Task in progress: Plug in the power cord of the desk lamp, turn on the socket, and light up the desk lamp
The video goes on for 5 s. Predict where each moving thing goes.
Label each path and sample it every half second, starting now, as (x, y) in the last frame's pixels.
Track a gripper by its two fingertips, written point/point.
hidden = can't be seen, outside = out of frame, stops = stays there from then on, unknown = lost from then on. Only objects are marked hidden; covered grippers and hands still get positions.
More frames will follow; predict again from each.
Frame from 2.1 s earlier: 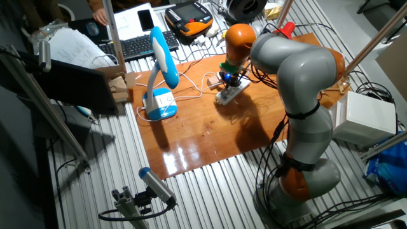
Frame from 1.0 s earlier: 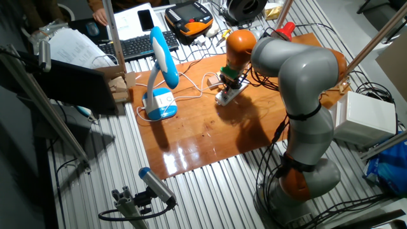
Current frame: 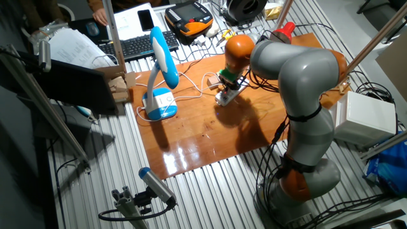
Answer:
gripper: (226, 90)/(226, 90) (227, 87)/(227, 87) (227, 80)/(227, 80) (222, 78)/(222, 78) (224, 78)/(224, 78) (224, 78)/(224, 78) (224, 78)/(224, 78) (218, 76)/(218, 76) (207, 80)/(209, 80) (197, 84)/(199, 85) (195, 85)/(195, 85)

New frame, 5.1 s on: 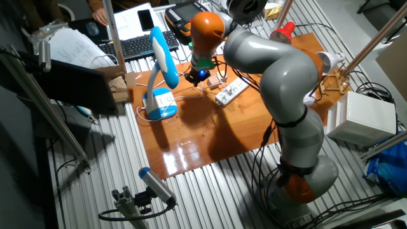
gripper: (195, 85)/(195, 85) (193, 86)/(193, 86) (184, 89)/(186, 89) (178, 92)/(181, 92) (173, 94)/(179, 94) (172, 94)/(178, 94) (171, 95)/(176, 95) stops

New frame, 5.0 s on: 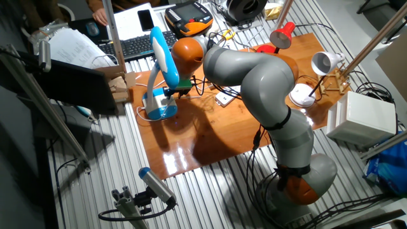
gripper: (169, 97)/(178, 97) (169, 98)/(178, 97) (170, 97)/(179, 97) (170, 97)/(179, 97) (170, 98)/(179, 97) (170, 98)/(179, 97) (171, 94)/(180, 94) (179, 90)/(188, 89) (192, 84)/(194, 83) (203, 86)/(203, 86) (211, 86)/(211, 86)

